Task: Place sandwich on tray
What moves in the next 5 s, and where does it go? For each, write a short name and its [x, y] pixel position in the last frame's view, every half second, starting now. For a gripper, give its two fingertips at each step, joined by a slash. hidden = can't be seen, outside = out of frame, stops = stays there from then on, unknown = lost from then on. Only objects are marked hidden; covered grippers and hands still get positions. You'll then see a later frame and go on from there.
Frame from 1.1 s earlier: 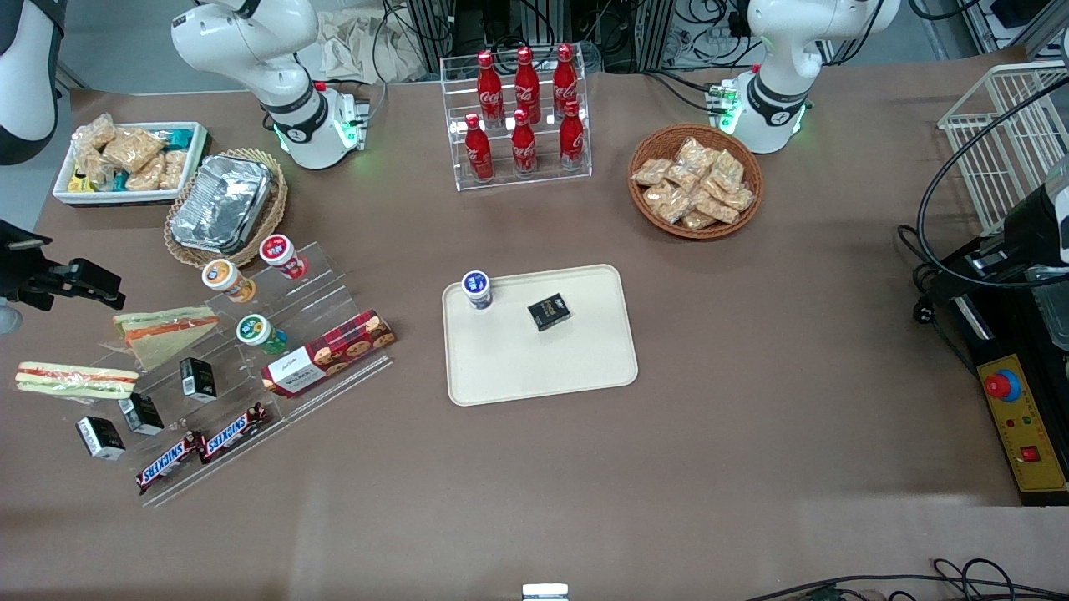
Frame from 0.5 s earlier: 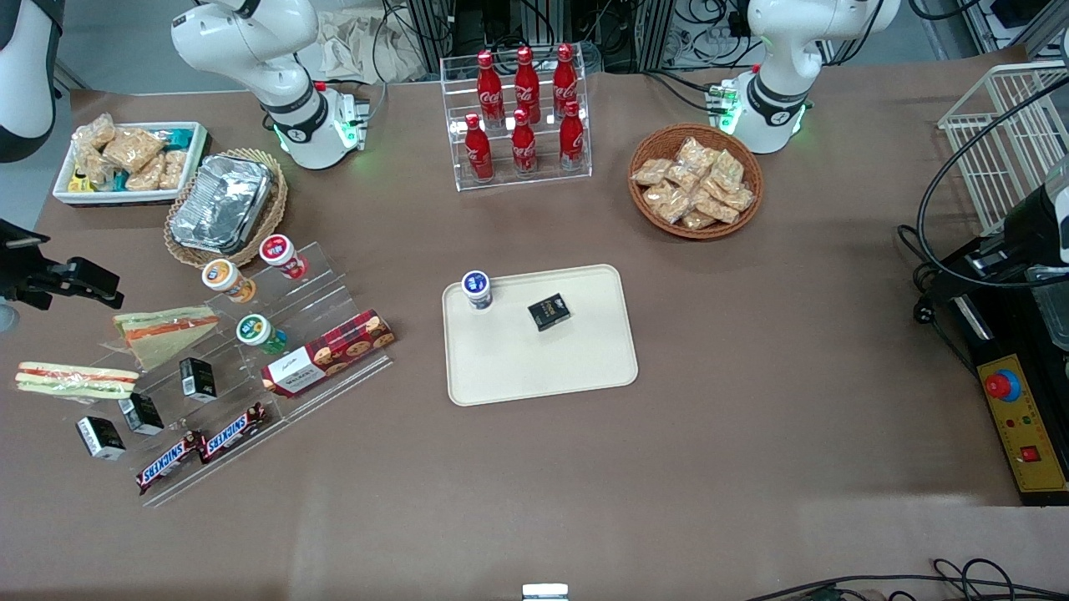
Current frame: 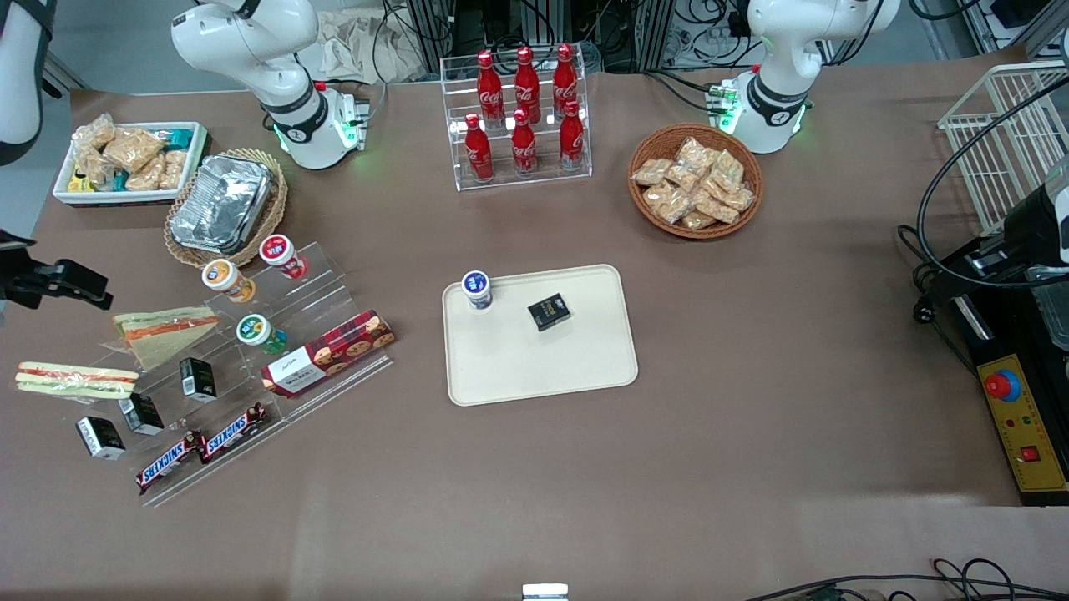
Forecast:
wrapped sandwich: [77, 381] [77, 381] [77, 381] [77, 381] [77, 381] [77, 381] [76, 381] [62, 389] [116, 376] [329, 348] [469, 347]
gripper: [43, 303]/[108, 304] outside/[62, 299] outside/[37, 305] [3, 372]/[46, 324] [31, 400]/[63, 350] [44, 401]/[74, 354] [67, 392]/[83, 364] [44, 397]/[58, 377] [99, 388]/[105, 373] [312, 358]/[312, 345] [474, 354]/[473, 343]

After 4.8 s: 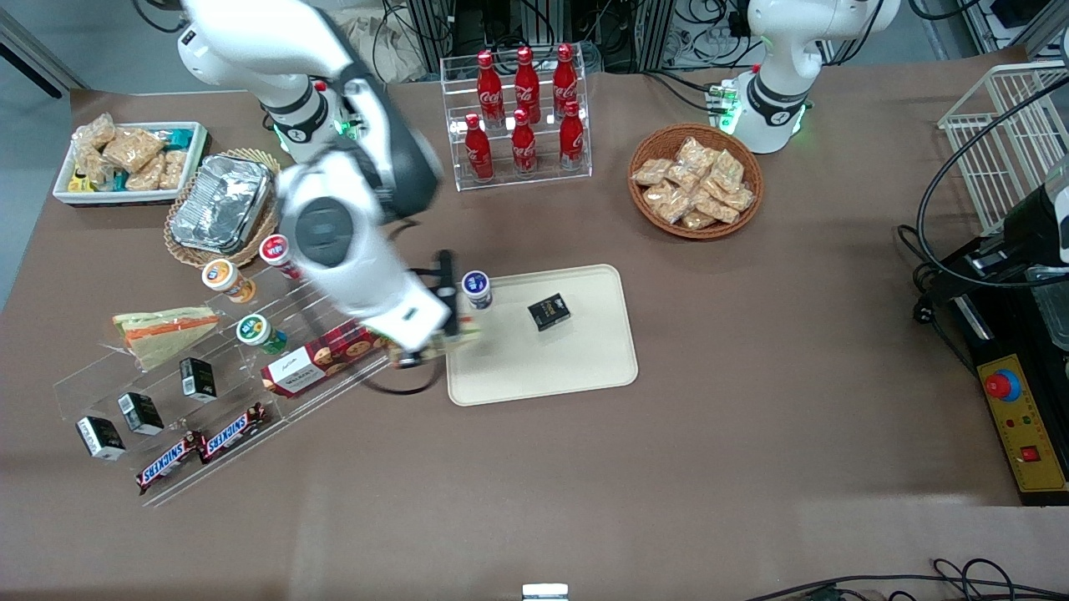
wrapped sandwich: [438, 341] [519, 358] [538, 365] stops
gripper: [418, 349]/[418, 337] [523, 369]/[521, 360] [529, 379]/[526, 370] [531, 378]/[529, 369] [537, 367]/[537, 358] [532, 371]/[534, 344] [470, 383]/[483, 336] [319, 406]/[355, 357] [149, 386]/[210, 351] [73, 345]/[139, 322] outside/[42, 275]

